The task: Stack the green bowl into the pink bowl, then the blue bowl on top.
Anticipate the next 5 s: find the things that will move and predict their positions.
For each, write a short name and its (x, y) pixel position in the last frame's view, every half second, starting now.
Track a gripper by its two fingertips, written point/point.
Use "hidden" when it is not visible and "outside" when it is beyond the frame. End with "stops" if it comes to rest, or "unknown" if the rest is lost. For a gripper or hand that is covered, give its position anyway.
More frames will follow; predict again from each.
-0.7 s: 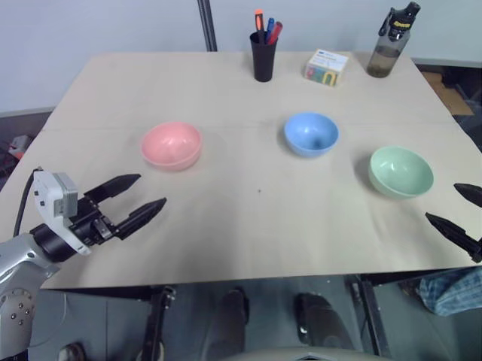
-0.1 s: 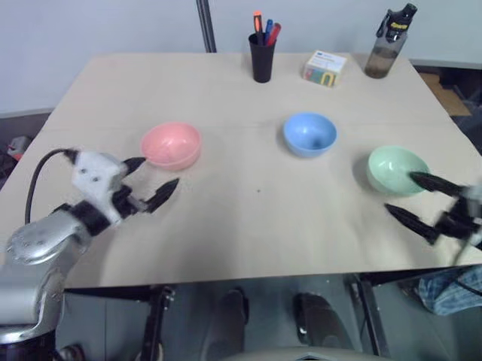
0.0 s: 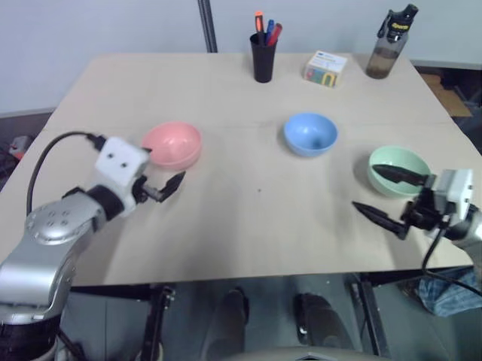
pink bowl: (172, 146) (161, 143) (184, 148) (256, 167) (274, 183) (277, 184) (275, 185) stops
green bowl: (400, 171) (400, 171) (400, 171) (400, 171) (398, 171) (401, 169) (345, 169) (273, 171) (272, 183) stops
blue bowl: (310, 135) (310, 135) (310, 135) (310, 135) (309, 135) (310, 135) (308, 134) (306, 134) (304, 133) (304, 129) (302, 127)
left gripper: (151, 150)/(186, 171) (146, 144)/(166, 164) (176, 155)/(186, 170) (258, 190)/(264, 196) (258, 175)/(265, 203) (230, 160)/(243, 194) (213, 162)/(230, 196) (200, 165)/(219, 199) (197, 167)/(219, 200) (191, 167)/(216, 200) (187, 167)/(214, 199)
right gripper: (371, 166)/(352, 202) (344, 165)/(326, 203) (332, 169)/(315, 206) (344, 180)/(324, 214) (366, 167)/(340, 194) (374, 166)/(360, 176) (325, 175)/(315, 183) (263, 184)/(255, 196) (290, 133)/(282, 165) (298, 129)/(292, 149) (293, 144)/(289, 152)

